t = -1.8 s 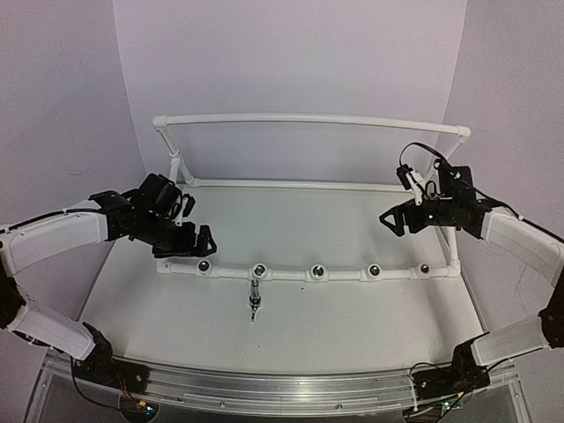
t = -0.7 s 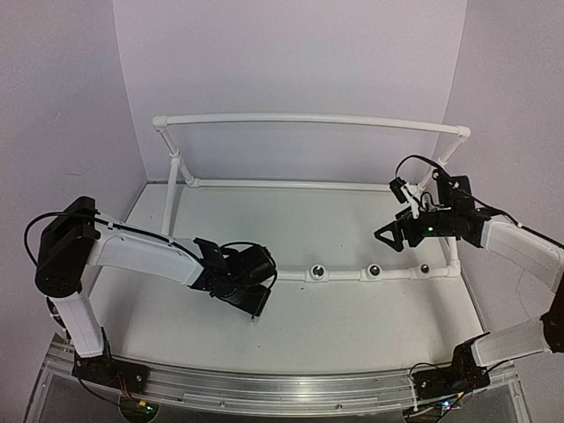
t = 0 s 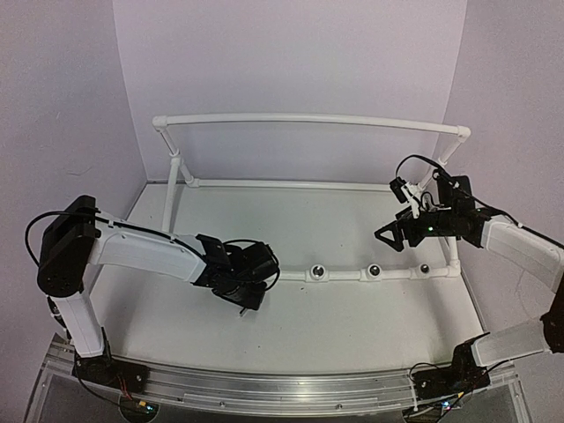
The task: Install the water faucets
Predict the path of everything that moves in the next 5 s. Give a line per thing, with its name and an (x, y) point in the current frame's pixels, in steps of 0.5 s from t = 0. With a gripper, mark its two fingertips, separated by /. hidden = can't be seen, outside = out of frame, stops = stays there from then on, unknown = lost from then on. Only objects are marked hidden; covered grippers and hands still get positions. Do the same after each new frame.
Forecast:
chrome water faucet: (250, 297) (263, 281) (271, 282) (276, 289) (280, 291) (281, 288) (282, 269) (284, 243) (280, 239) stops
robot's left gripper: (246, 295)/(252, 297) (263, 285)/(269, 287) (266, 279)/(271, 278) (273, 279)/(277, 277) (275, 283)/(279, 281) (274, 285)/(283, 279) (243, 248)/(266, 238) (262, 247)/(280, 236) (286, 252)/(297, 244) (286, 247)/(295, 241) (281, 244)/(293, 236)
robot's right gripper: (376, 234)/(397, 218) (357, 234)/(373, 207) (328, 253)/(328, 223) (297, 278)/(291, 252) (291, 281)/(286, 264) (286, 281)/(283, 271) (298, 258)/(297, 250) (292, 243)/(292, 234) (288, 235)/(288, 227) stops

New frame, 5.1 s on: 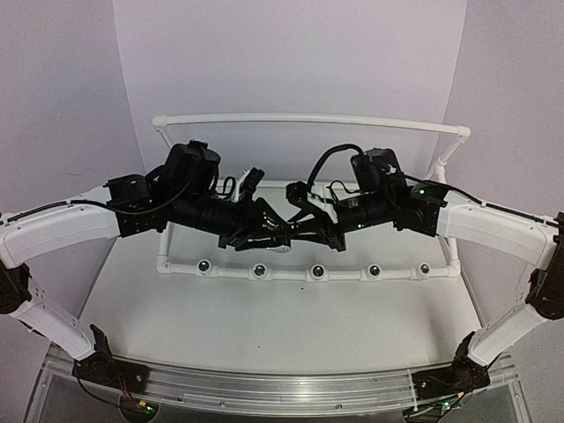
chrome water faucet: (279, 239) (279, 239) (278, 239) (276, 239) (273, 239) (256, 241) (242, 243) (238, 251) (229, 256) (224, 261) (223, 265)
robot's left gripper: (279, 239)/(291, 231) (279, 236)/(289, 229) (281, 236)/(290, 229) (280, 230)/(288, 223) (283, 233)/(289, 228) (270, 240)/(276, 236) (241, 241)/(250, 238) (237, 247)/(246, 244) (228, 251)/(237, 248) (222, 259)/(230, 257) (223, 262)/(232, 259)
robot's right gripper: (287, 235)/(287, 227) (286, 235)/(286, 227) (286, 236)/(286, 227) (285, 237)/(285, 229) (284, 237)/(284, 229) (286, 246)/(292, 215) (332, 260)/(344, 229) (357, 284)/(362, 260) (349, 279)/(351, 273) (326, 309)/(330, 294) (349, 271)/(360, 242)

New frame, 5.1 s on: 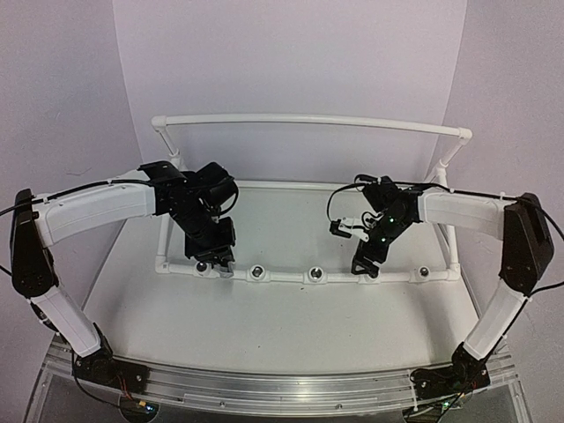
chrome water faucet: (223, 265) (224, 265) (222, 269) (211, 278) (209, 282) (208, 285) (208, 283) (210, 287) (214, 294) (221, 288) (240, 278)
white PVC pipe frame: (310, 198) (310, 198) (307, 201) (302, 209) stops
robot's left gripper: (223, 262)/(232, 259) (225, 260)/(233, 258) (223, 266)/(231, 264) (211, 274)/(220, 273) (215, 279)/(223, 279) (212, 281)/(220, 283) (212, 278)/(220, 280) (213, 280)/(220, 282) (213, 288)/(221, 289) (217, 286)/(225, 286) (243, 270)/(250, 269)
robot's right gripper: (353, 272)/(363, 244) (368, 288)/(372, 272) (358, 292)/(361, 280) (339, 307)/(343, 291) (332, 317)/(339, 298) (331, 318)/(339, 298) (332, 316)/(339, 298) (333, 313)/(338, 299) (332, 311)/(337, 298) (332, 317)/(339, 299) (324, 257)/(329, 230)

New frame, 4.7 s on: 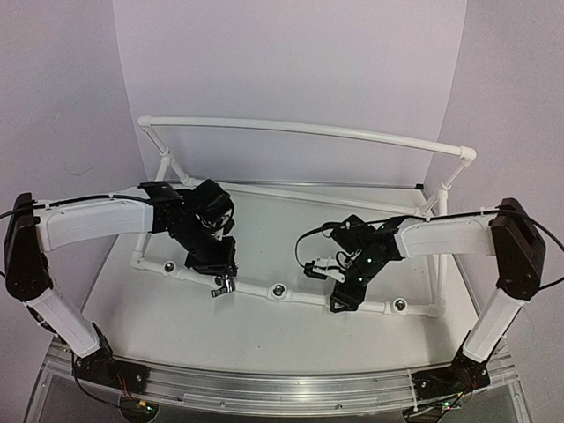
chrome water faucet: (225, 282) (249, 276) (266, 271) (267, 271) (267, 272) (264, 266) (261, 261) (259, 262) (247, 265) (212, 273) (209, 279)
robot's left gripper: (227, 275)/(235, 275) (258, 267)/(264, 264) (273, 263)/(278, 260) (277, 265)/(281, 262) (277, 266)/(282, 263) (270, 257)/(279, 251) (271, 254)/(279, 248) (273, 253)/(277, 249) (257, 262)/(263, 259) (219, 268)/(227, 267) (209, 275)/(217, 275)
robot's right gripper: (333, 310)/(340, 289) (318, 248)/(320, 220) (295, 272)/(292, 247) (284, 268)/(282, 249) (282, 264)/(281, 257) (281, 260)/(281, 253) (278, 257)/(279, 249) (278, 254)/(279, 247) (287, 262)/(295, 225) (341, 298)/(348, 267) (345, 308)/(351, 285)

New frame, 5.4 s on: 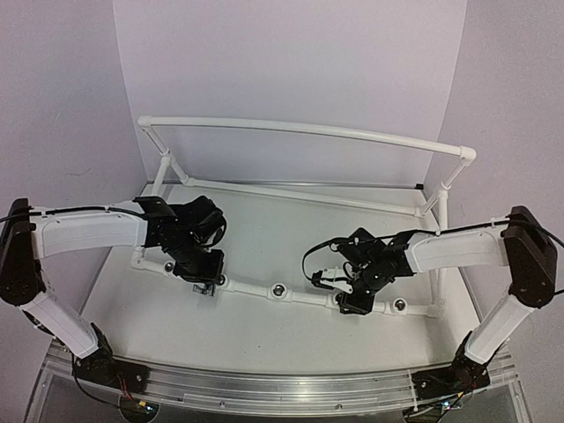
chrome water faucet: (205, 284) (206, 285) (208, 288) (210, 284) (210, 283) (210, 282) (208, 278) (207, 278) (206, 275) stops

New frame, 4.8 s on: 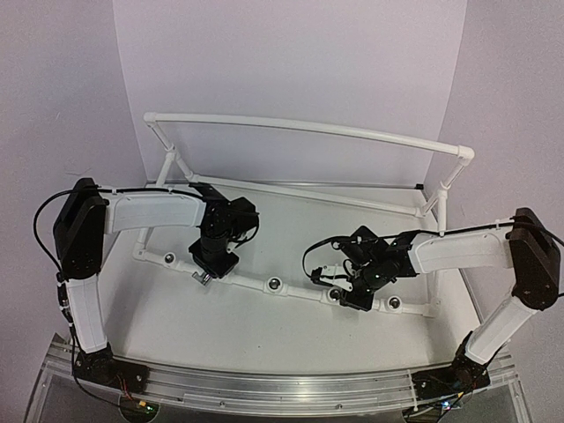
robot's left gripper: (211, 272)/(217, 277) (210, 269)/(215, 274) (212, 267)/(215, 274) (214, 265)/(215, 273) (215, 261)/(216, 278) (216, 238)/(222, 272) (207, 215)/(236, 243) (172, 238)/(208, 241) (135, 232)/(164, 217) (136, 216)/(162, 209) (150, 201)/(170, 202)
robot's right gripper: (342, 304)/(344, 295) (341, 304)/(343, 295) (341, 303)/(343, 295) (341, 303)/(343, 295) (341, 303)/(343, 295) (341, 304)/(343, 295) (338, 312)/(344, 292) (322, 282)/(335, 248) (294, 234)/(306, 199) (294, 226)/(304, 189) (300, 235)/(309, 198)

